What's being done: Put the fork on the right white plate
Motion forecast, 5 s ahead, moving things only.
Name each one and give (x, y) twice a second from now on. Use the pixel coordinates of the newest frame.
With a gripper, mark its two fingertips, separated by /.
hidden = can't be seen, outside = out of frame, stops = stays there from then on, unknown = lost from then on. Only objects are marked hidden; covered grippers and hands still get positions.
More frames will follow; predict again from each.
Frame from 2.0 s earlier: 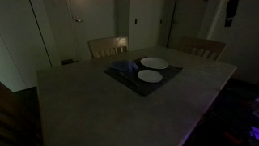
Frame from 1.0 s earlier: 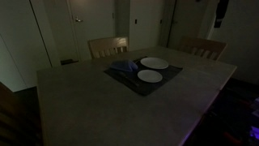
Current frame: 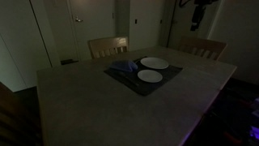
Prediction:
gripper: (195, 28)/(193, 30) (196, 27)/(193, 30) (190, 27)/(186, 29) (176, 29)/(169, 31) (165, 32)/(154, 33) (164, 34)/(153, 34) (157, 40)/(145, 40) (152, 48)/(138, 46) (152, 48)/(138, 46) (151, 49)/(138, 48) (145, 52)/(132, 51)

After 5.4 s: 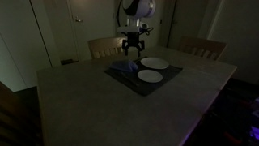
gripper: (139, 57)/(127, 56) (136, 58)/(127, 56) (137, 62)/(129, 59) (137, 62)/(129, 60) (136, 63)/(128, 61) (135, 64)/(128, 61) (135, 63)/(128, 59) (135, 63)/(128, 58) (136, 62)/(129, 58) (139, 64)/(131, 60) (140, 65)/(133, 61)

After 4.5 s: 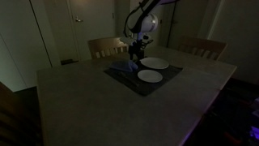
silver fork: (140, 60) (140, 60) (140, 60) (140, 60) (140, 60) (141, 60) (141, 60) (140, 58) (138, 54) (143, 57) (149, 61)
gripper: (139, 64)/(132, 60) (140, 64)/(133, 61) (141, 63)/(134, 59) (142, 64)/(135, 60) (141, 65)/(136, 63) (139, 64)/(138, 64) (138, 64)/(137, 63) (137, 61)/(136, 61) (137, 57)/(136, 57) (142, 58)/(141, 58) (147, 62)/(146, 62)

